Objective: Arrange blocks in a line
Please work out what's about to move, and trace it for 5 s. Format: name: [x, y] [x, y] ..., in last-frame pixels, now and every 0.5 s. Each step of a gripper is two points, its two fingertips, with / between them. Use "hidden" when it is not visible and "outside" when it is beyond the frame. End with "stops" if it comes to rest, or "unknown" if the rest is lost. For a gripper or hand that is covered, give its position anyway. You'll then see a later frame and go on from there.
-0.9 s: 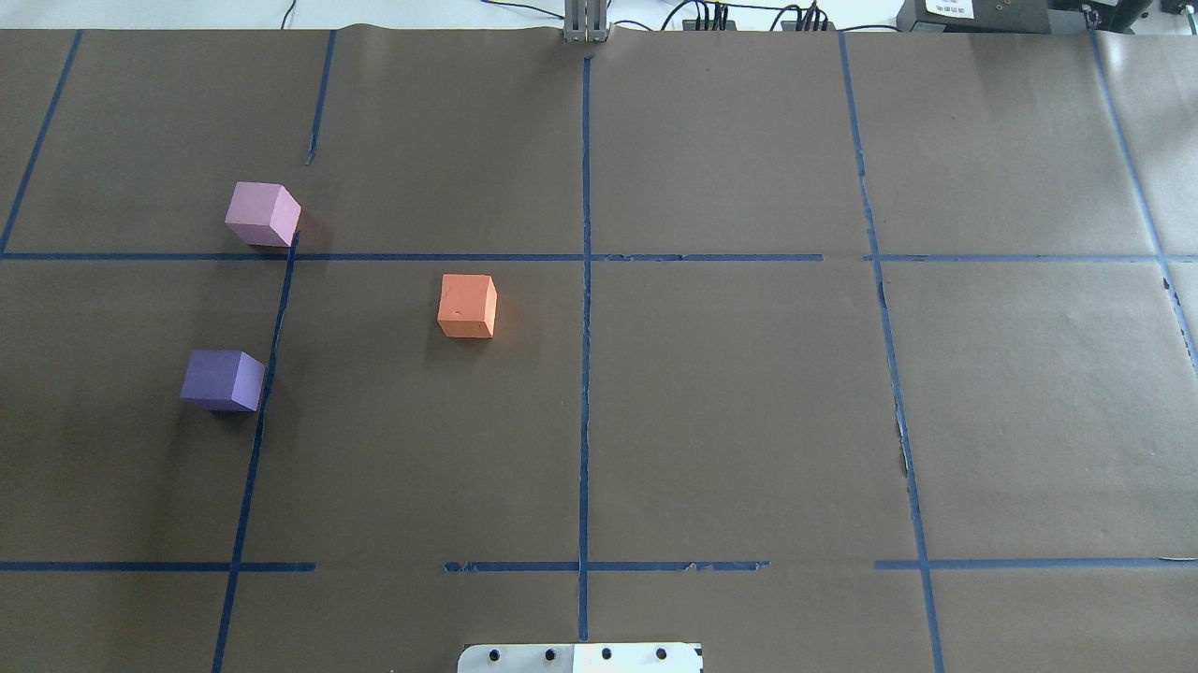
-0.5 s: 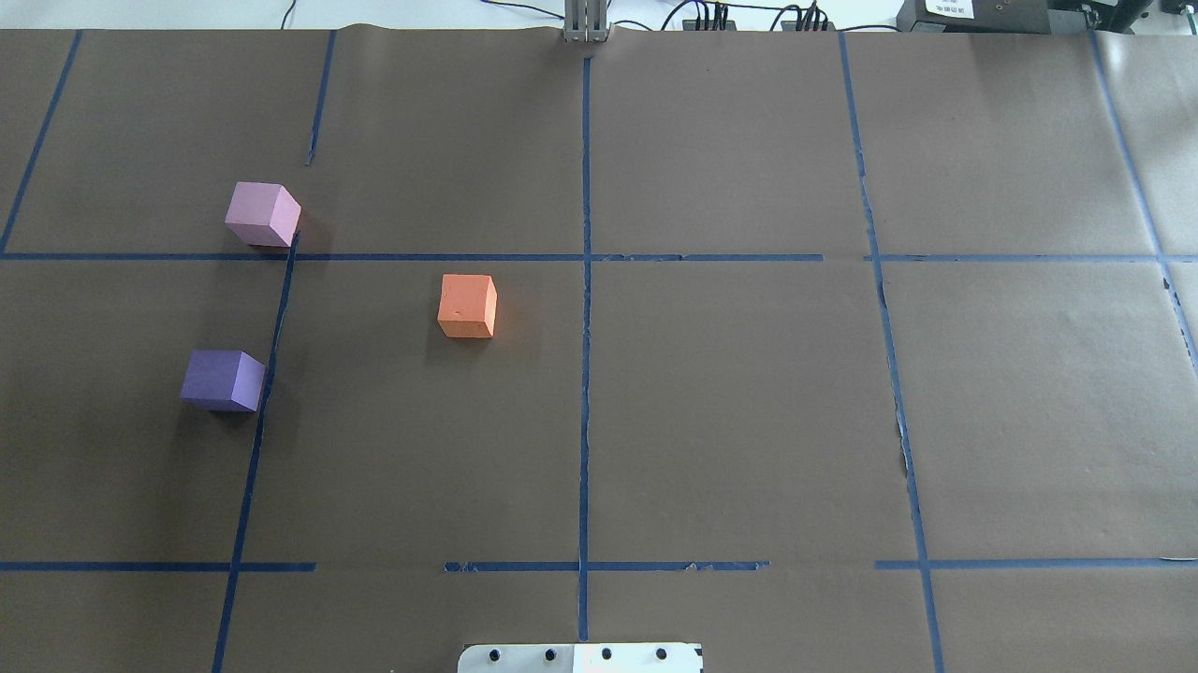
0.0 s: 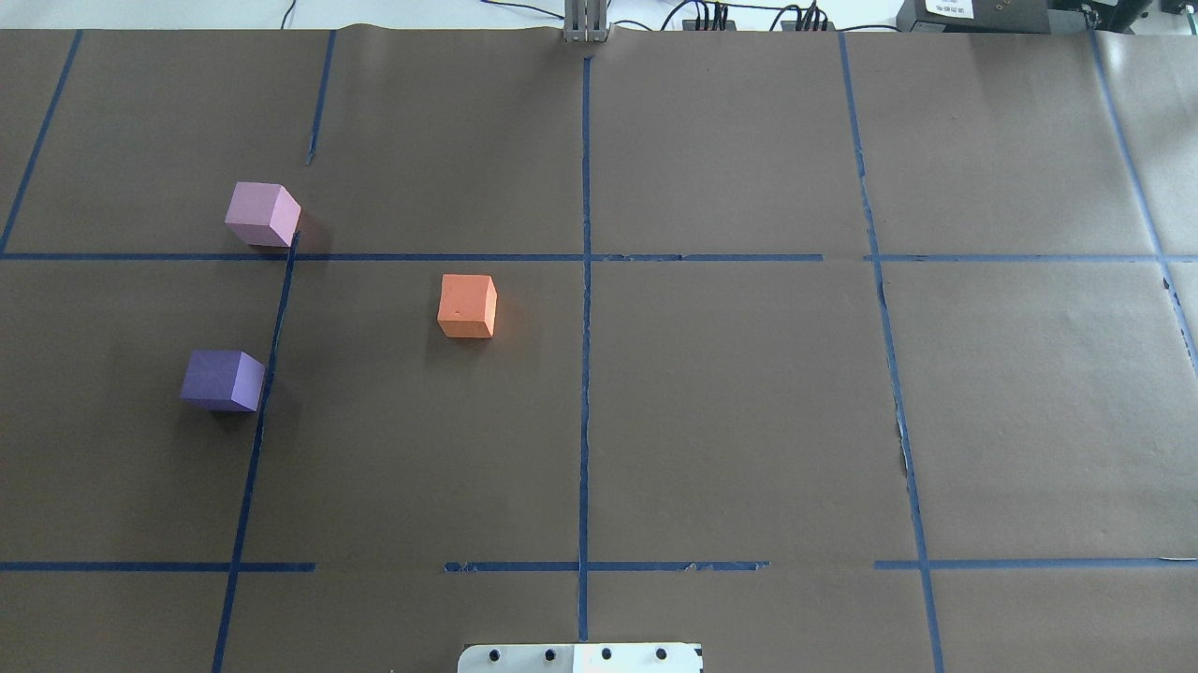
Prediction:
orange block: [468, 307] [468, 307] [468, 307] [468, 307] [468, 307] [468, 307] [462, 304] [422, 291] [311, 282] [245, 284] [244, 287]
robot's left gripper: outside [63, 149]/[125, 163] [298, 195]/[365, 197] [397, 240]/[465, 235] [420, 281]/[488, 278] [432, 309]/[498, 308] [434, 321]/[494, 320] [410, 310]/[451, 308] [260, 289]/[302, 291] [229, 302]/[268, 305] [212, 298]/[274, 302]

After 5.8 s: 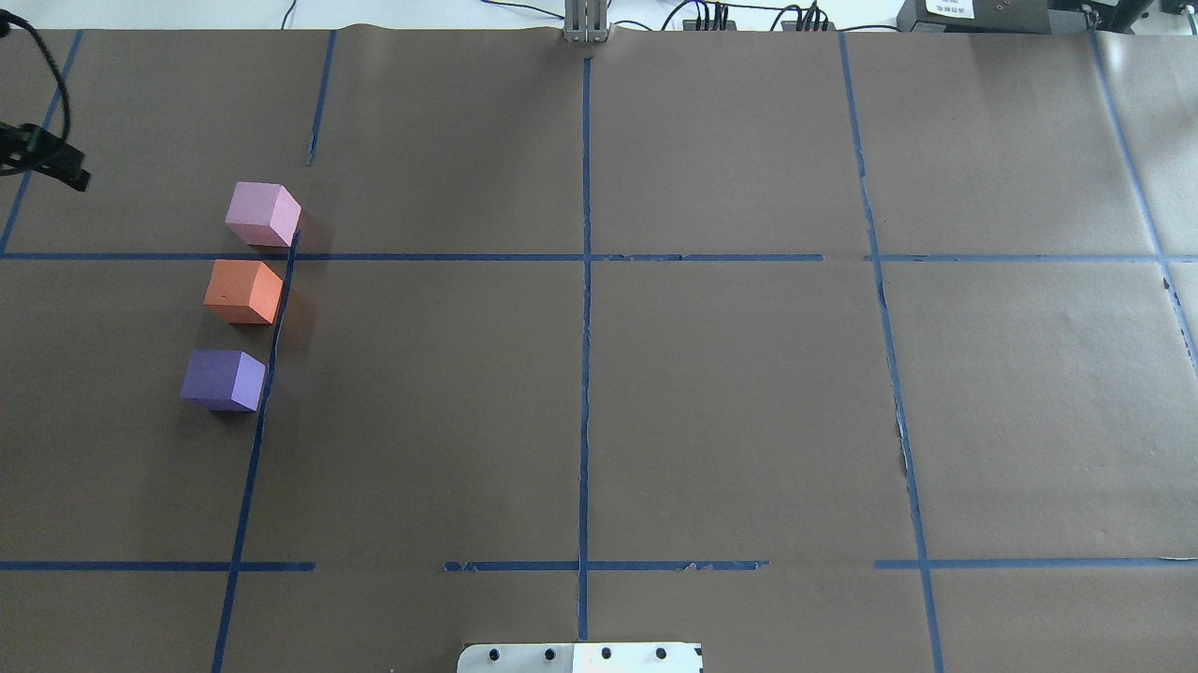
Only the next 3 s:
robot's left gripper: [5, 171]/[83, 186] outside outside outside outside outside outside

